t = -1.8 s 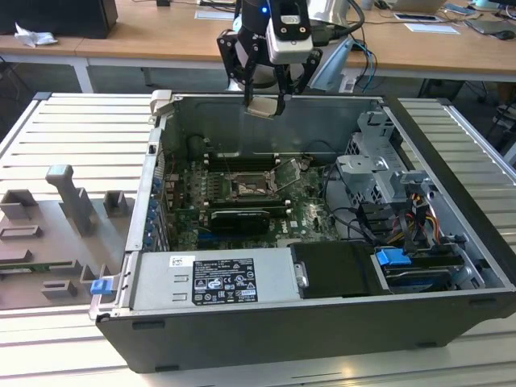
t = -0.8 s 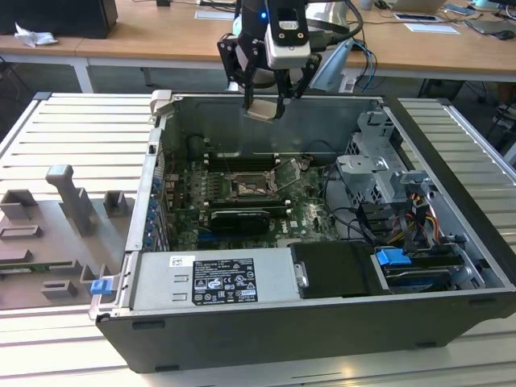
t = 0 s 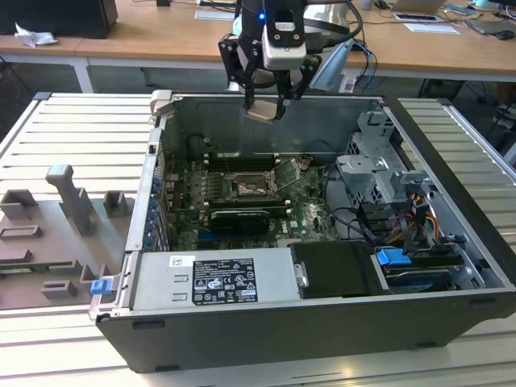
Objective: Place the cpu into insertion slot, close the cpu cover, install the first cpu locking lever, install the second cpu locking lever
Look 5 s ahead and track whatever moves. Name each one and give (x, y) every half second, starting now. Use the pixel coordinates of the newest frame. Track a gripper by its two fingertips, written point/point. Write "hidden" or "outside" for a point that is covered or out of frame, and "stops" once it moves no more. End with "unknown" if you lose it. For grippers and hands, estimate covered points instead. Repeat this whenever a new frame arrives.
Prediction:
silver square CPU: (262, 111) (262, 111) (262, 112) (263, 113) (263, 114) (264, 114) (264, 116) (264, 118) (265, 121) (265, 123) (265, 126)
gripper: (278, 120)/(252, 111) (278, 120)/(252, 111) (278, 120)/(252, 111) (279, 121)/(253, 111) (279, 122)/(254, 112) (279, 124)/(255, 113) (279, 127)/(257, 114) (278, 129)/(258, 116) (278, 131)/(260, 117) (277, 135)/(262, 119) (276, 139)/(263, 123)

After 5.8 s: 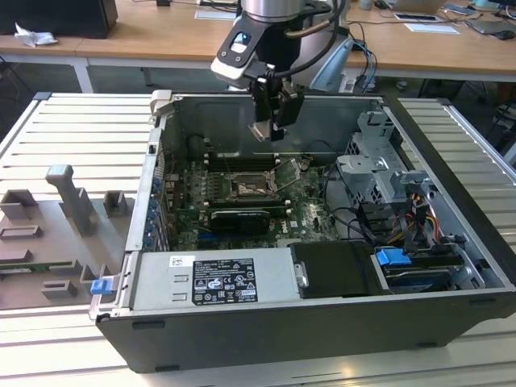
silver square CPU: (265, 130) (265, 133) (266, 138) (266, 143) (265, 147) (265, 148) (265, 149) (265, 150) (264, 151) (264, 154) (263, 156)
gripper: (276, 143)/(263, 126) (275, 146)/(264, 129) (273, 151)/(265, 134) (272, 159)/(266, 141) (271, 161)/(266, 143) (271, 162)/(265, 144) (271, 162)/(265, 145) (270, 163)/(266, 146) (270, 164)/(266, 146) (270, 164)/(266, 147) (269, 170)/(265, 153)

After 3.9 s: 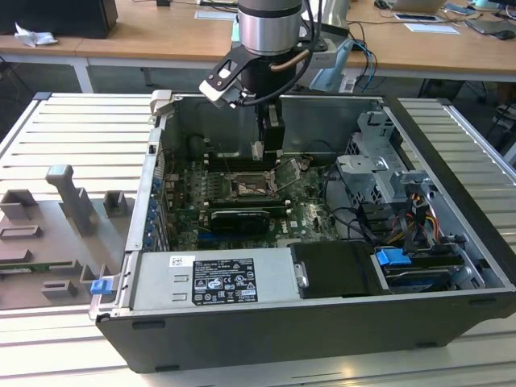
silver square CPU: (264, 151) (264, 153) (263, 156) (263, 158) (263, 159) (263, 159) (263, 160) (263, 160) stops
gripper: (270, 164)/(266, 146) (270, 164)/(266, 146) (269, 169)/(265, 151) (268, 172)/(265, 155) stops

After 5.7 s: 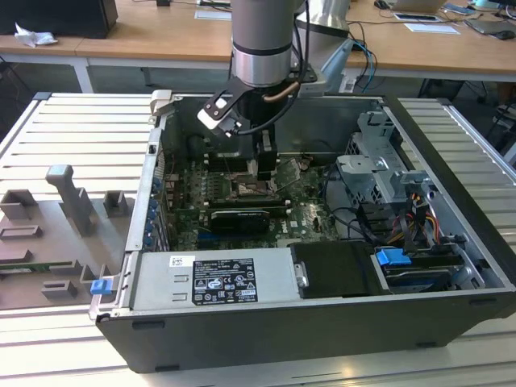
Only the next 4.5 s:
silver square CPU: (260, 168) (260, 171) (259, 174) (258, 177) (257, 178) (256, 179) (254, 179) (253, 180) (251, 181) (248, 181)
gripper: (265, 182)/(262, 164) (262, 186)/(259, 168) (261, 190)/(258, 172) (260, 191)/(257, 173) (260, 191)/(257, 173) (259, 191)/(256, 174) (257, 192)/(255, 174) (255, 192)/(253, 175) stops

